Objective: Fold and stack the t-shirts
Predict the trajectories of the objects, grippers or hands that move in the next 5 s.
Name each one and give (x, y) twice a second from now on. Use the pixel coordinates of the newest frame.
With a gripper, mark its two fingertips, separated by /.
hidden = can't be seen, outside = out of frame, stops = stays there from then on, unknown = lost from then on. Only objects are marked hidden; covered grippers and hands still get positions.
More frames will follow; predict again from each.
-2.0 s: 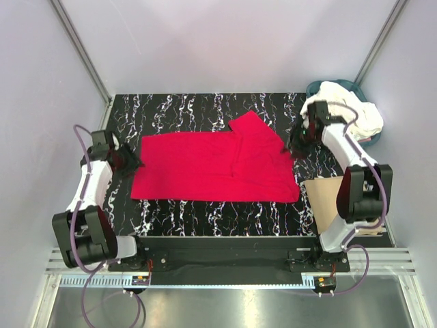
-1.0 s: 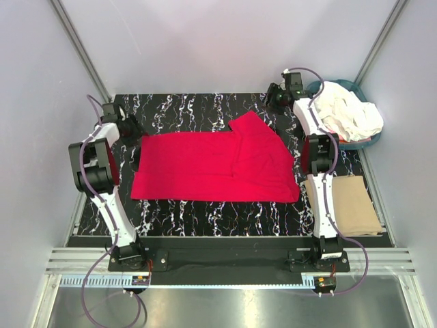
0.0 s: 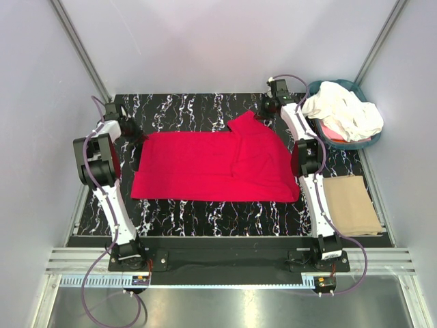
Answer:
red t-shirt: (220, 165) (221, 164) (217, 166) (215, 167) (217, 174) stops
robot's left gripper: (147, 139)/(148, 138) (146, 137)/(146, 137) (145, 140)/(145, 140) (142, 143)/(142, 143) (141, 155)/(141, 155) (133, 166)/(138, 160) (150, 152)/(158, 145) (150, 152)/(160, 145) (148, 170)/(158, 164) (138, 165)/(149, 157) (144, 179)/(149, 172)
robot's right gripper: (255, 118)/(255, 118) (261, 108)/(261, 108) (264, 120)/(264, 120) (272, 136)/(272, 136) (278, 152)/(278, 152) (279, 166)/(279, 167) (246, 140)/(252, 143) (222, 155)/(228, 158) (226, 156)/(232, 159) (248, 151)/(254, 155) (258, 155)/(263, 160)

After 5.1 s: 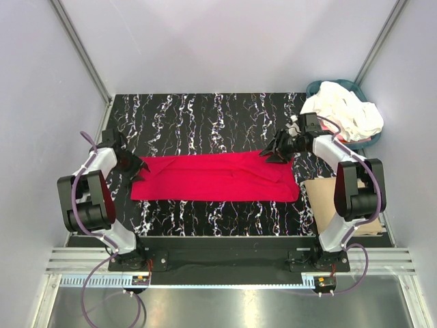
robot's left gripper: (144, 178)/(148, 172) (145, 182)/(148, 177) (147, 178)/(147, 177) (147, 178)/(148, 175) (146, 173)/(146, 173) (146, 168)/(146, 168) (146, 169)/(147, 168) (144, 173)/(147, 170) (146, 174)/(148, 171) (147, 174)/(148, 173) (147, 169)/(147, 169)
robot's right gripper: (260, 156)/(265, 161) (263, 158)/(268, 163) (264, 158)/(269, 163) (264, 158)/(269, 163) (273, 161)/(279, 167) (277, 167)/(284, 171) (277, 172)/(284, 176) stops

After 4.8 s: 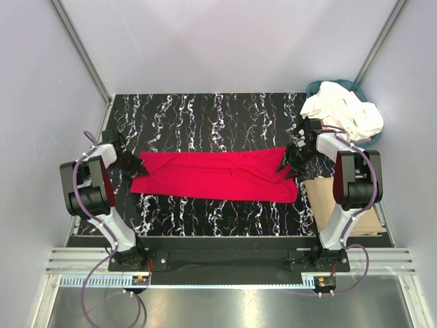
red t-shirt: (218, 175) (218, 175) (218, 175) (218, 175) (218, 175) (218, 175) (222, 169) (225, 164) (223, 165) (221, 166) (222, 169)
robot's left gripper: (148, 173)/(148, 173) (147, 169)/(147, 169) (147, 168)/(147, 168) (147, 168)/(147, 168) (147, 168)/(147, 168) (146, 166)/(146, 166) (142, 147)/(142, 147) (148, 142)/(148, 142) (149, 141)/(149, 141) (151, 128)/(151, 128) (154, 144)/(154, 144)
robot's right gripper: (277, 173)/(285, 178) (278, 172)/(286, 177) (279, 171)/(284, 174) (277, 173)/(282, 176) (279, 174)/(280, 175) (282, 170)/(282, 170) (291, 133)/(291, 133) (287, 126)/(287, 126) (285, 140)/(285, 140) (285, 138)/(285, 138) (285, 147)/(285, 147)

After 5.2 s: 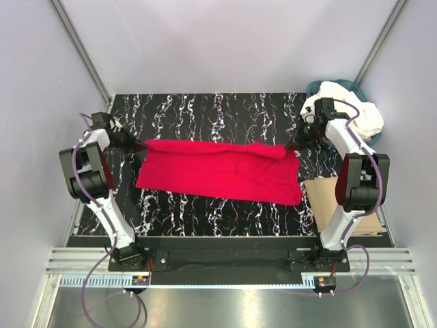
robot's left gripper: (148, 147)/(148, 147) (145, 155)/(145, 155) (142, 159)/(142, 159) (134, 165)/(139, 160) (157, 155)/(161, 152) (155, 158)/(158, 155) (152, 161)/(154, 158) (149, 145)/(152, 142) (191, 156)/(194, 154) (194, 164)/(197, 161) (194, 162)/(197, 160)
robot's right gripper: (286, 149)/(286, 149) (287, 160)/(287, 160) (288, 163)/(288, 163) (288, 165)/(295, 169) (284, 149)/(291, 154) (285, 153)/(293, 158) (292, 153)/(293, 154) (281, 140)/(287, 144) (246, 148)/(254, 152) (249, 153)/(256, 156) (254, 161)/(254, 161)

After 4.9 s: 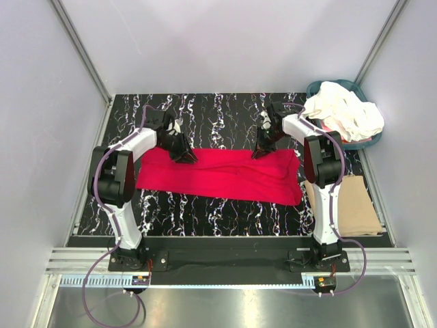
robot's left gripper: (194, 162)/(197, 160) (194, 162)/(197, 160) (231, 167)/(236, 165) (246, 176)/(253, 172) (250, 178)/(254, 175) (250, 178)/(250, 177) (246, 177)/(247, 177) (227, 187)/(234, 183) (177, 161)/(186, 158) (167, 173)/(175, 167) (181, 193)/(188, 186)
robot's right gripper: (253, 159)/(253, 159) (244, 185)/(250, 188) (281, 160)/(290, 169) (287, 159)/(297, 168) (285, 163)/(293, 170) (282, 162)/(286, 167) (276, 181)/(278, 184) (282, 163)/(289, 171) (272, 167)/(282, 178) (261, 158)/(274, 168) (250, 125)/(268, 127)

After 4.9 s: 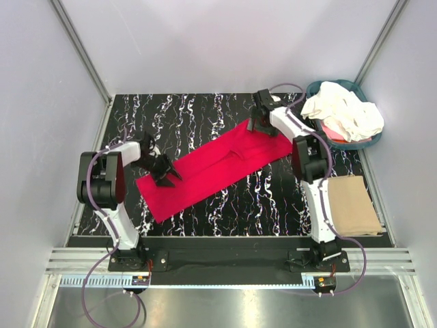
red t-shirt: (215, 166) (227, 177) (231, 180) (231, 180) (231, 174) (232, 166) stops
robot's left gripper: (174, 187)/(182, 180) (207, 212)/(216, 205) (214, 203)/(225, 197) (208, 196)/(222, 193) (208, 206)/(223, 204) (220, 192)/(234, 187) (209, 193)/(222, 189) (199, 212)/(208, 209) (202, 216)/(211, 213) (206, 223)/(213, 220) (208, 228)/(208, 228)
robot's right gripper: (254, 132)/(271, 136) (241, 118)/(258, 118) (244, 114)/(262, 114) (247, 127)/(267, 132) (237, 137)/(256, 139) (227, 121)/(244, 122) (228, 112)/(247, 113) (255, 194)/(271, 198) (258, 214)/(266, 217) (256, 216)/(262, 219) (258, 224)/(258, 224)

